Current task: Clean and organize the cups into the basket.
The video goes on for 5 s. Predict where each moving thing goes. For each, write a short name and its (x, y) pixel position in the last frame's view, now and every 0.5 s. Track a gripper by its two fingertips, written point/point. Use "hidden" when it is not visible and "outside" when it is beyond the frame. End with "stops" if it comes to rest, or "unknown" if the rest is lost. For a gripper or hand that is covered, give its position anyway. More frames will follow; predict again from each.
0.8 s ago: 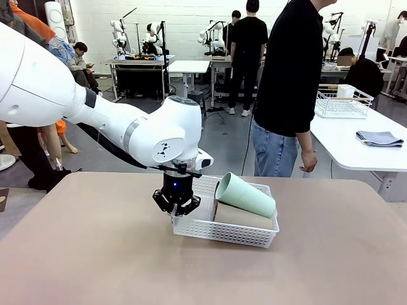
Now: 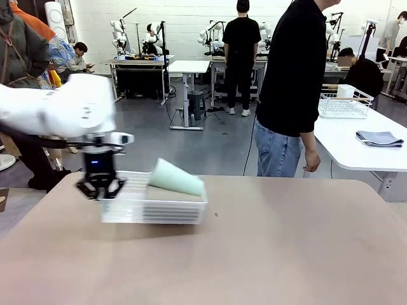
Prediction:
white plastic basket: (153, 200) (123, 207) (124, 207) (113, 201) (84, 197) (72, 198) stops
mint green cup: (175, 179) (146, 184) (146, 184) (136, 184) (107, 179) (93, 178) stops
beige cup: (172, 204) (139, 210) (140, 210) (128, 209) (101, 204) (88, 203) stops
robot's left gripper: (108, 211)/(107, 211) (76, 220)/(75, 220) (76, 221)/(75, 221) (70, 214)/(68, 214) (32, 209)/(31, 209) (36, 211)/(9, 212) (43, 207)/(12, 207) (36, 195)/(1, 198) (8, 166)/outside outside (5, 171)/outside

